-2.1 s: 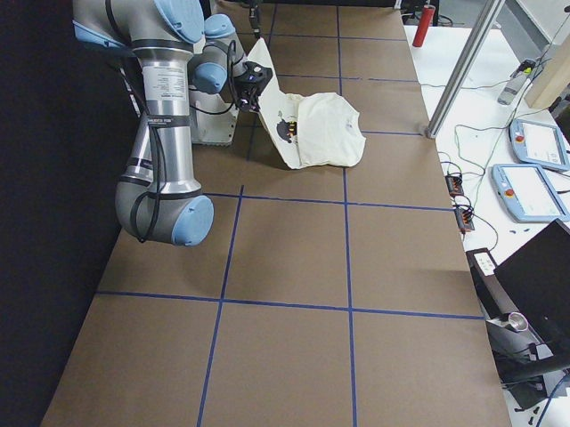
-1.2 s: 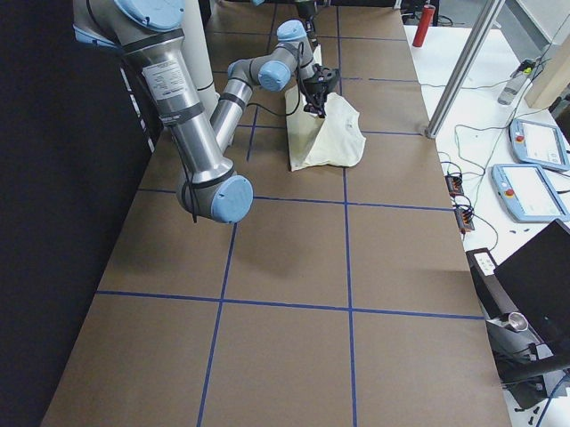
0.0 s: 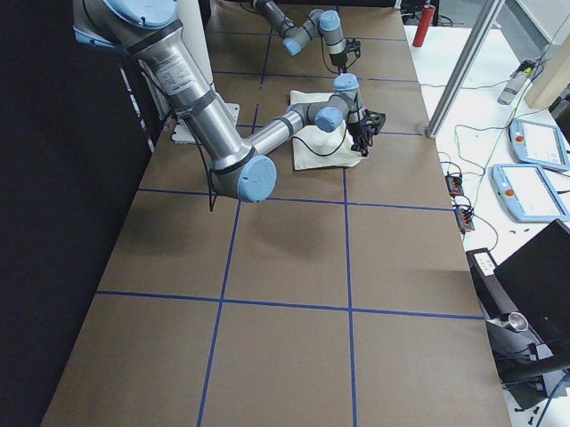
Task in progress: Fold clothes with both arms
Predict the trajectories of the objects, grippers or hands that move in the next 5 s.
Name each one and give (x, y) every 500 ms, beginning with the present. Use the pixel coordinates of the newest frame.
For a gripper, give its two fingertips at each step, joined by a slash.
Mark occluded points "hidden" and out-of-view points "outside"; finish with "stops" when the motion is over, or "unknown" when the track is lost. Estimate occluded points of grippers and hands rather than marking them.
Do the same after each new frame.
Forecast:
cream shirt: (327, 130) (327, 131) (327, 132) (327, 132) (327, 132) (327, 129) (327, 127) (327, 124) (336, 120) (348, 116) (356, 113)
robot's left gripper: (347, 87)/(347, 87) (348, 87)/(348, 87) (338, 71)/(335, 79) (308, 76)/(305, 82) (294, 90)/(293, 93) (292, 94)/(291, 97) (292, 95)/(292, 95) (318, 81)/(318, 81) (360, 76)/(360, 76) (385, 80)/(385, 80) (383, 65)/(380, 72)
robot's right gripper: (366, 156)/(365, 156) (364, 154)/(361, 159) (362, 139)/(360, 155) (361, 137)/(359, 154) (361, 137)/(359, 154) (361, 138)/(359, 155) (361, 138)/(359, 155) (361, 139)/(359, 156) (361, 137)/(359, 154) (359, 132)/(357, 149) (361, 124)/(356, 140)

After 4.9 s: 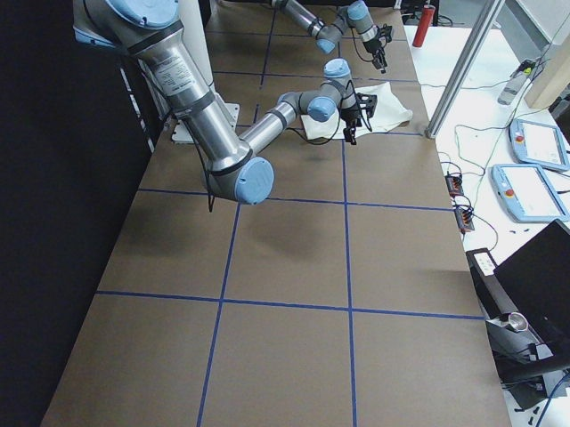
robot's left gripper: (386, 69)/(384, 74) (378, 59)/(374, 68) stops
robot's right gripper: (360, 128)/(355, 144) (359, 121)/(355, 132) (352, 125)/(348, 133) (348, 130)/(344, 137) (347, 134)/(344, 140) (346, 135)/(344, 139) (345, 137)/(345, 137) (345, 136)/(345, 136) (346, 134)/(345, 135) stops

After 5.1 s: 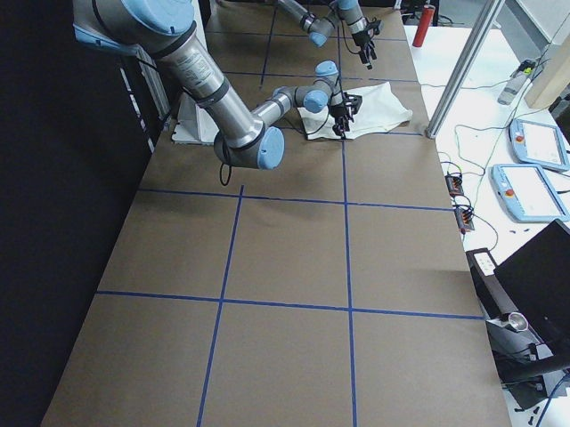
cream shirt: (355, 113) (355, 113) (355, 113) (355, 113) (354, 116) (352, 119) (347, 123) (338, 129) stops
robot's right gripper: (348, 132)/(344, 139) (346, 134)/(343, 140) (345, 134)/(342, 140) (344, 136)/(343, 137) (343, 136)/(343, 136) (341, 138)/(341, 138) (324, 145)/(324, 145) (312, 146)/(312, 146) (309, 136)/(307, 145) (284, 125)/(284, 139) (278, 129)/(279, 140)

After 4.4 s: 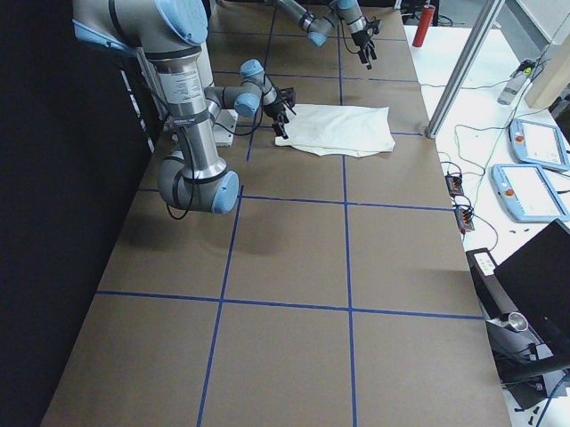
robot's left gripper: (375, 61)/(370, 70) (375, 61)/(370, 70) (375, 61)/(370, 70) (375, 61)/(370, 70) (375, 61)/(370, 70) (375, 61)/(370, 70) (374, 62)/(370, 71) (374, 63)/(369, 72) (373, 64)/(368, 72) (344, 76)/(343, 80) (303, 92)/(304, 94)
robot's right gripper: (287, 124)/(286, 138) (278, 128)/(279, 140) (278, 136)/(279, 140) (278, 137)/(279, 141) (278, 138)/(278, 139) (282, 139)/(282, 139) (276, 148)/(276, 148) (273, 150)/(273, 150) (279, 133)/(277, 141) (289, 111)/(283, 130) (292, 113)/(284, 132)

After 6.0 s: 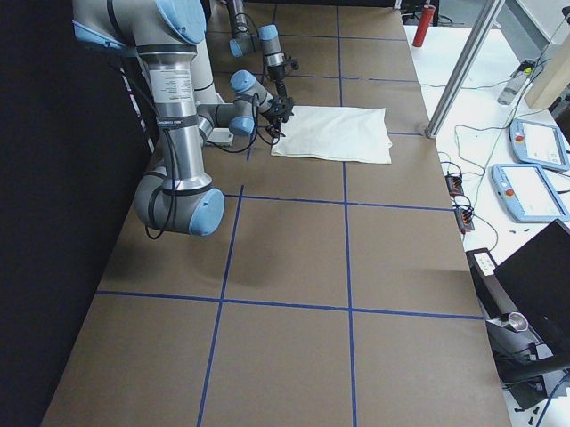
robot's right gripper: (293, 116)/(285, 136) (293, 117)/(285, 136) (293, 117)/(285, 137) (293, 117)/(285, 137) (293, 117)/(285, 137) (294, 122)/(285, 140) (294, 128)/(283, 141) (293, 134)/(281, 146) (291, 138)/(279, 149) stops

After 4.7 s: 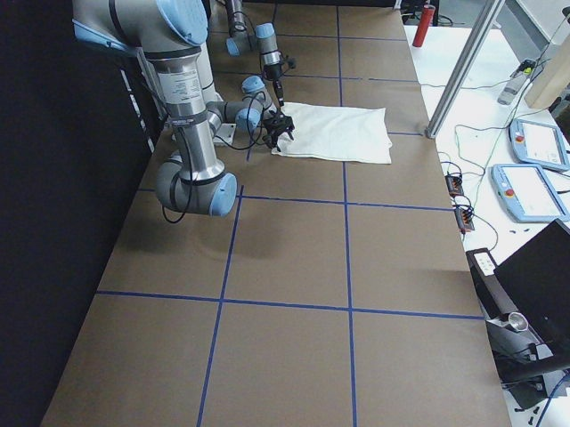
cream shirt: (332, 133) (333, 133) (335, 133) (334, 132) (327, 129) (320, 125) (318, 124) (322, 124) (329, 128) (334, 129) (338, 128)
robot's left gripper: (282, 107)/(282, 107) (282, 107)/(282, 107) (282, 106)/(282, 106) (281, 103)/(281, 103) (272, 73)/(272, 73) (270, 66)/(270, 66) (295, 70)/(295, 70) (313, 72)/(313, 73) (322, 83)/(322, 83) (327, 89)/(327, 89) (328, 91)/(328, 91)
robot's right gripper: (292, 140)/(280, 151) (294, 140)/(282, 150) (293, 141)/(288, 146) (292, 139)/(292, 139) (289, 117)/(288, 117) (283, 113)/(282, 114) (305, 113)/(304, 114) (327, 121)/(327, 122) (340, 130)/(340, 131) (346, 130)/(345, 130) (354, 128)/(353, 129)

